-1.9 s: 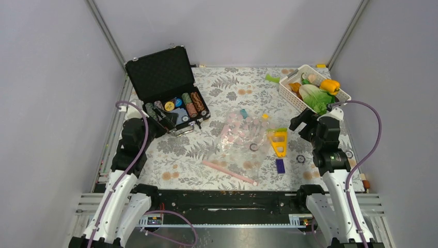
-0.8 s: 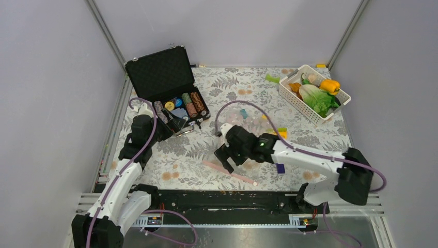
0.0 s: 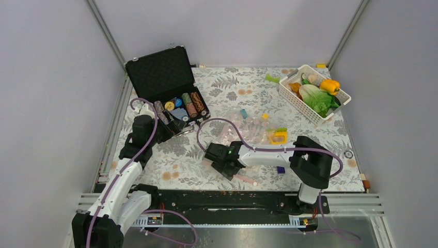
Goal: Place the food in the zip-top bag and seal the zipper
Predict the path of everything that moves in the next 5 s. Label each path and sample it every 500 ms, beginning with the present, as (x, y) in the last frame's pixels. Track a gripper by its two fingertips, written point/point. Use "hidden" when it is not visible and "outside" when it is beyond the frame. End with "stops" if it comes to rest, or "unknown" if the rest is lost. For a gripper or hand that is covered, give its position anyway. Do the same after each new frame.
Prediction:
clear zip-top bag: (240, 146) (244, 143) (242, 130) (233, 126) (224, 121) (216, 117) (213, 119) (214, 130) (214, 140) (205, 148) (202, 147)
robot's left gripper: (170, 131)/(185, 122) (171, 131)/(185, 123) (179, 128)/(192, 122) (203, 128)/(217, 129) (206, 127)/(220, 127) (210, 131)/(211, 131) (192, 132)/(194, 132) (206, 135)/(213, 136) (216, 136)/(223, 138) (203, 149)/(203, 149) (208, 141)/(208, 141)
robot's right gripper: (231, 175)/(239, 164) (233, 167)/(233, 167) (232, 148)/(232, 148) (228, 130)/(228, 130) (224, 133)/(224, 133) (241, 118)/(241, 118) (237, 121)/(237, 121) (242, 139)/(242, 139) (241, 143)/(241, 143) (234, 147)/(234, 147) (232, 145)/(243, 141)

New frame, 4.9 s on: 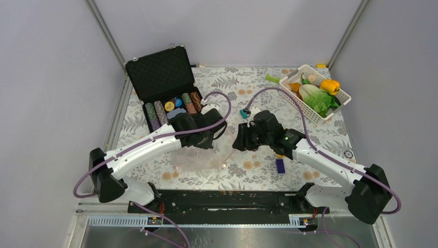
clear zip-top bag: (202, 148) (202, 140) (201, 138) (201, 139) stops
white plastic basket: (315, 94) (315, 94) (315, 94) (312, 95) (293, 103) (281, 105) (276, 106) stops
yellow bell pepper: (330, 86) (330, 86) (330, 86) (327, 86) (307, 91) (293, 95) (289, 96) (289, 95) (287, 95) (286, 98) (253, 115)
green lettuce head: (317, 99) (317, 99) (317, 99) (315, 101) (297, 109) (285, 111) (281, 112) stops
pale garlic bulb: (312, 78) hidden hidden hidden hidden hidden (270, 90) stops
green cucumber: (320, 92) hidden hidden hidden hidden (281, 103) stops
purple eggplant: (330, 97) (330, 97) hidden hidden hidden hidden (293, 104) (293, 104) (293, 104) (293, 104) hidden
orange fried chicken piece: (298, 90) hidden (298, 90) (296, 94) (278, 103) (265, 105) (259, 105) (259, 105) (259, 105) (259, 105) hidden
small yellow cube: hidden (265, 117) (265, 117) (265, 117) (263, 118) (259, 122) stops
robot's left gripper: (205, 143)/(205, 143) (213, 132)/(213, 133) (212, 135)/(212, 135) (212, 136)/(212, 136) stops
robot's right gripper: (233, 146)/(239, 144) (261, 107)/(281, 104) (281, 83)/(298, 85) (277, 102)/(288, 101) (263, 112)/(272, 111) (247, 112)/(263, 108) (280, 91)/(298, 99) (283, 87)/(299, 95) (282, 90)/(297, 98) (279, 93)/(294, 99) (254, 104)/(268, 103)

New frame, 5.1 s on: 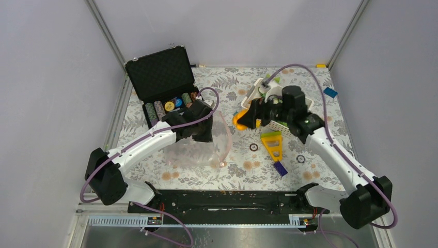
clear zip-top bag: (201, 142) (207, 145) (217, 146) (215, 143) (212, 140) (211, 139) (211, 140) (210, 141) (209, 141) (213, 140) (222, 137)
yellow bell pepper: (242, 120) (225, 138) (233, 143) (208, 154) (200, 157) (200, 157) (201, 157) (200, 157) (197, 158) (203, 156) (216, 153)
green lettuce head: (280, 113) (280, 113) (280, 113) (280, 113) (280, 113) (280, 112) (279, 110) (280, 105) (286, 96) (277, 94) (255, 99)
robot's left gripper: (211, 140)/(212, 140) (216, 143)/(217, 143) (223, 145)/(223, 145) (222, 143)/(222, 143) (205, 137)/(205, 137) (203, 138)/(204, 138) (205, 140)/(205, 140) (204, 140)/(205, 140) (207, 141)/(207, 141) (220, 133)/(220, 133) (219, 136)/(219, 136)
robot's right gripper: (238, 121)/(249, 115) (223, 143)/(229, 132) (232, 135)/(242, 121) (235, 129)/(249, 118) (266, 103)/(285, 109) (279, 104)/(289, 120) (284, 102)/(289, 119) (285, 106)/(286, 111) (292, 101)/(292, 101) (297, 87)/(298, 87) (264, 97)/(264, 97)

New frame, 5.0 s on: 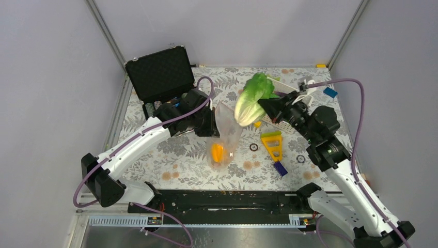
clear zip-top bag: (223, 136) (220, 138) (214, 141) (211, 143) (211, 145) (205, 150) (204, 157) (203, 160) (203, 153) (203, 149) (204, 149)
yellow bell pepper: (218, 153) (214, 154) (207, 155) (202, 155) (203, 159) (195, 162) (192, 169) (192, 172) (192, 160) (194, 153) (195, 152)
green lettuce head: (253, 99) (236, 109) (231, 115) (227, 117) (225, 120) (219, 136) (218, 147) (219, 152) (218, 143) (222, 139) (224, 138)
robot's left gripper: (219, 136)/(219, 136) (219, 135)/(220, 135) (219, 135)/(219, 135) (217, 131)/(217, 131) (217, 133)/(217, 133) (214, 137)/(214, 137) (212, 140)/(212, 140) (210, 141)/(211, 141) (212, 137)/(212, 137) stops
robot's right gripper: (260, 99)/(260, 99) (236, 111)/(237, 111) (233, 117)/(233, 117) (234, 120)/(234, 119) (227, 120)/(227, 120) (220, 134)/(220, 134) (216, 145)/(217, 145) (216, 154)/(216, 153) (217, 149)/(228, 129) (237, 133)/(255, 121) (252, 131)/(271, 133)

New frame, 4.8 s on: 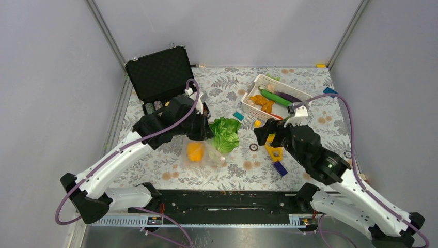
clear zip-top bag: (204, 149) (204, 149) (204, 149) (207, 146) (215, 138) (226, 128) (224, 127) (219, 126) stops
yellow bell pepper: (196, 151) (195, 152) (194, 152) (195, 151) (204, 149) (218, 145) stops
green lettuce head: (224, 138) (223, 138) (223, 138) (222, 134) (223, 130) (224, 131) (222, 129) (218, 128) stops
robot's left gripper: (214, 136)/(214, 136) (212, 138)/(212, 138) (213, 137)/(213, 137) (213, 137)/(213, 137) (207, 126)/(208, 126) (205, 121)/(207, 121) (204, 120)/(207, 120) (200, 124)/(200, 124) (200, 122)/(201, 122) stops
robot's right gripper: (254, 129)/(273, 127) (236, 143)/(249, 144) (230, 147)/(236, 148) (228, 150)/(228, 150) (248, 126)/(248, 126) (255, 121)/(255, 121) (248, 120)/(248, 120) (252, 106)/(273, 103) (271, 86)/(290, 91) (263, 84)/(277, 91) (263, 85)/(274, 93)

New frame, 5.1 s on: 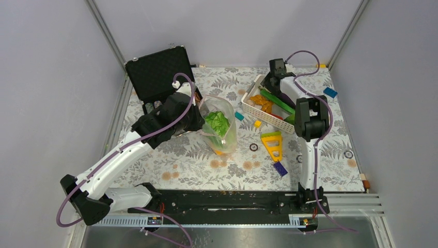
pale garlic bulb: hidden hidden hidden (239, 99) (234, 111) (228, 124) stops
robot's right gripper: (265, 86)/(273, 92) (268, 90)/(275, 94) (268, 79)/(276, 82) (226, 114)/(231, 107) (217, 123)/(227, 112) (221, 120)/(238, 106) (259, 83)/(279, 76) (279, 103)/(293, 96) (285, 109)/(297, 100) (288, 105)/(296, 98) (286, 108)/(293, 101)

